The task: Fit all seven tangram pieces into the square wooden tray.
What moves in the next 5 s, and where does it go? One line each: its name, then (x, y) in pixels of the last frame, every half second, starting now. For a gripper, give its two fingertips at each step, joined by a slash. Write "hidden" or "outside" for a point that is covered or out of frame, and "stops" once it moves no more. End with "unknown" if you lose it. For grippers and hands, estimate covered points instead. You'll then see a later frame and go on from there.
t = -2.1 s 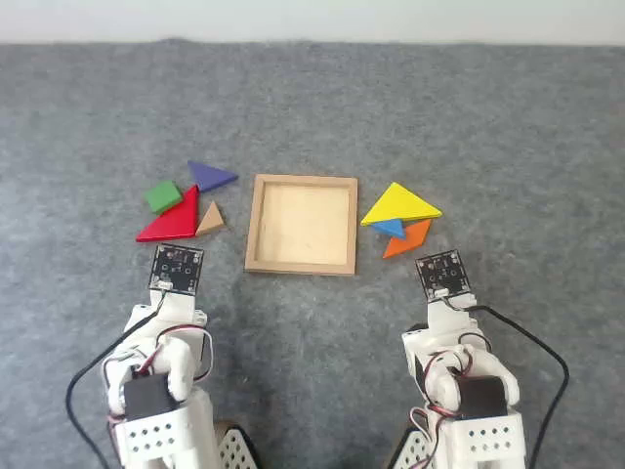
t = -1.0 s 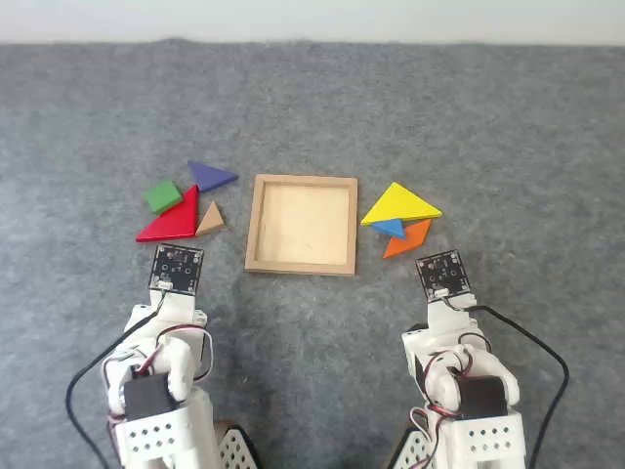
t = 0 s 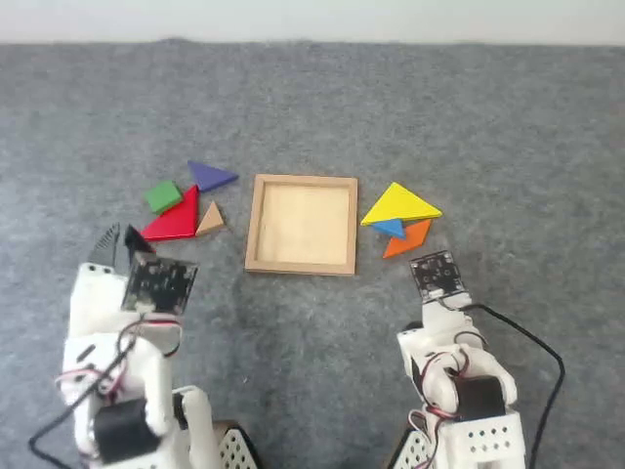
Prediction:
large red triangle: (175, 219) (175, 219) (175, 219) (176, 216) (177, 212) (179, 208) (179, 210) (178, 210) (188, 230) (192, 244) (189, 244)
left gripper: (117, 224)/(129, 225) (133, 224)/(163, 241) (148, 225)/(197, 258) (152, 215)/(198, 250) (156, 208)/(197, 242) (159, 201)/(196, 234) (163, 202)/(196, 235) (164, 202)/(194, 234) (171, 227)/(192, 260) (172, 243)/(198, 267) (167, 240)/(207, 249)
right gripper: (433, 322)/(425, 324) (422, 336)/(415, 340) (412, 349)/(406, 356) stops

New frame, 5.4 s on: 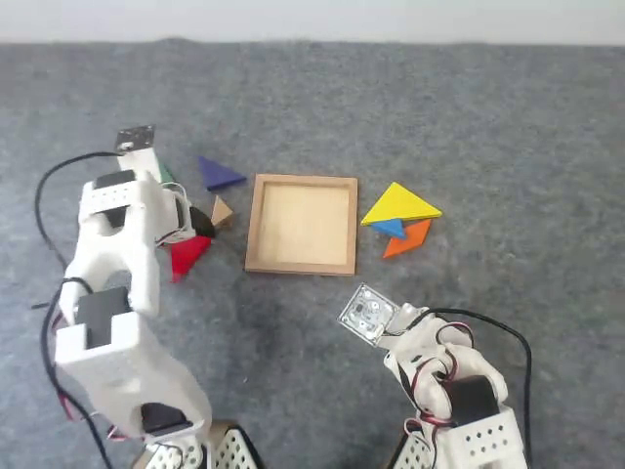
large red triangle: (186, 244) (188, 244) (189, 247) (190, 252) (192, 252) (194, 251) (194, 253) (194, 256) stops
left gripper: (162, 237)/(215, 235) (168, 240)/(221, 242) (170, 244)/(220, 242) (171, 249)/(219, 250) (174, 248)/(224, 254) (177, 247)/(229, 255) (177, 248)/(231, 257) (177, 250)/(229, 260) (177, 251)/(228, 262) stops

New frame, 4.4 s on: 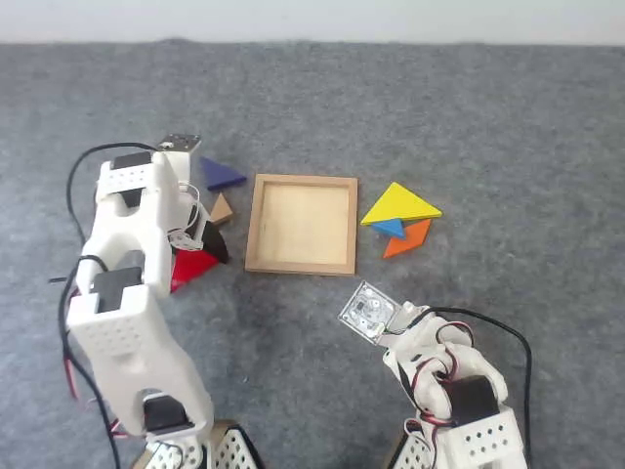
large red triangle: (193, 258) (193, 258) (195, 264) (196, 266) (196, 266) (196, 266) (196, 266) (196, 266) (196, 266) (201, 264) (197, 273)
left gripper: (177, 251)/(228, 262) (177, 251)/(226, 262) (178, 257)/(227, 270) (179, 257)/(227, 273) (180, 251)/(226, 273) (174, 253)/(220, 269) (166, 257)/(213, 264) (167, 260)/(225, 260) (176, 260)/(237, 267) (184, 260)/(239, 266) (190, 256)/(228, 261)
right gripper: (411, 350)/(405, 357) (411, 350)/(405, 357) (411, 350)/(405, 357) (411, 350)/(405, 357) (411, 350)/(405, 357) (415, 345)/(409, 351) (421, 338)/(414, 344) (414, 307)/(407, 312) (380, 292)/(374, 298) stops

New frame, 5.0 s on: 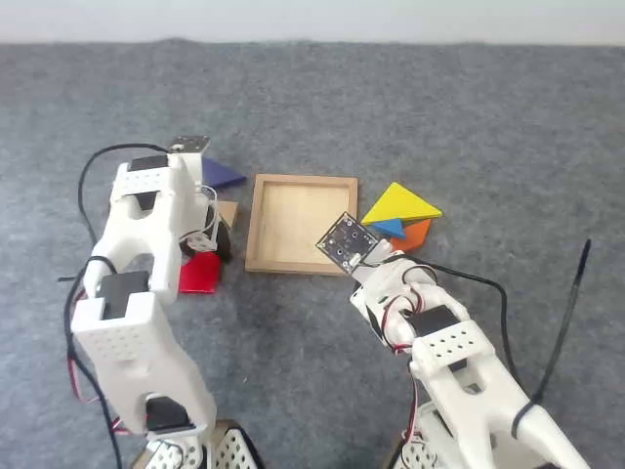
large red triangle: (197, 273) (192, 287) (189, 293) (188, 297) (190, 299) (191, 302) (192, 307) stops
left gripper: (190, 256)/(228, 261) (186, 260)/(219, 265) (179, 276)/(214, 294) (174, 286)/(214, 311) (175, 289)/(220, 308) (176, 292)/(227, 305) (178, 299)/(220, 329) (175, 301)/(221, 317) (173, 303)/(223, 305) (171, 306)/(225, 304) (171, 309)/(227, 309)

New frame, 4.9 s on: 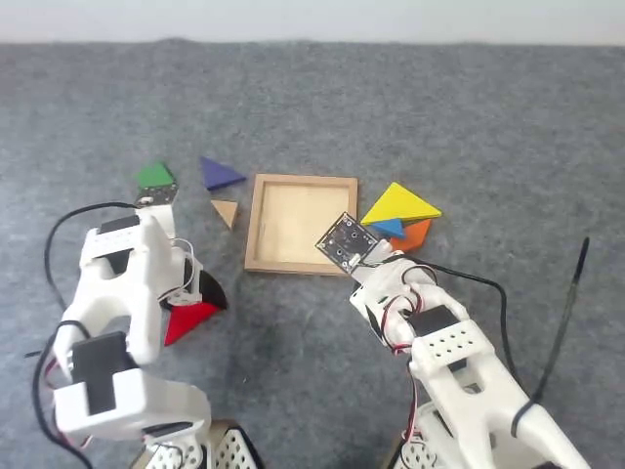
left gripper: (171, 309)/(227, 309) (171, 310)/(227, 311) (171, 310)/(226, 312) (171, 310)/(225, 313) (170, 309)/(223, 311) (168, 307)/(220, 308) (167, 307)/(219, 310) (170, 311)/(223, 316) (172, 310)/(227, 310) (169, 302)/(230, 294) (173, 300)/(235, 290)

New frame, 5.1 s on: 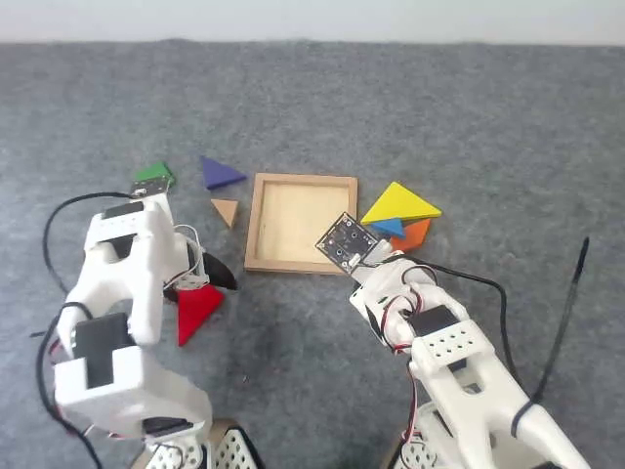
left gripper: (175, 300)/(236, 289) (173, 303)/(238, 290) (167, 313)/(234, 298) (161, 320)/(230, 304) (163, 320)/(230, 306) (168, 319)/(230, 309) (173, 316)/(230, 307) (178, 312)/(234, 298) (182, 307)/(240, 292) (183, 301)/(240, 285) (183, 301)/(240, 284)

